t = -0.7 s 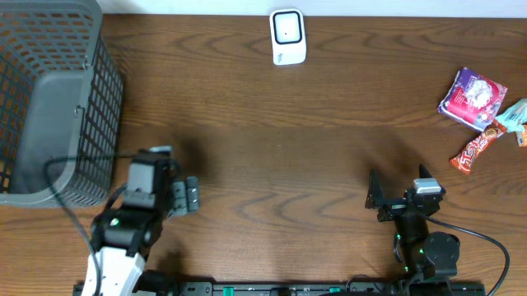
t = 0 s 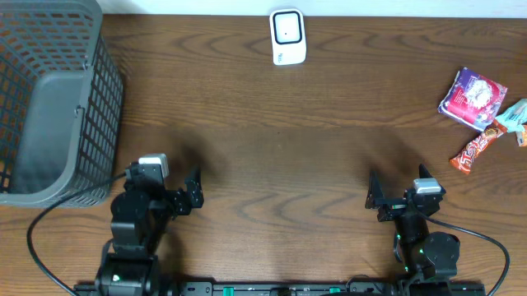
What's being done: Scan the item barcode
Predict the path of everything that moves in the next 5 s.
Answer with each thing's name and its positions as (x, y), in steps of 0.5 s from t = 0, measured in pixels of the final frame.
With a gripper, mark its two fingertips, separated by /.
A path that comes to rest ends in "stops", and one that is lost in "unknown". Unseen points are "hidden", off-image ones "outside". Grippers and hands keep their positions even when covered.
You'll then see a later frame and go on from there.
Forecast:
left gripper: (153, 161)/(198, 166) (152, 161)/(198, 166) (152, 160)/(198, 166) (147, 158)/(193, 163) (148, 162)/(195, 167) (146, 164)/(193, 168) (143, 165)/(189, 167) stops

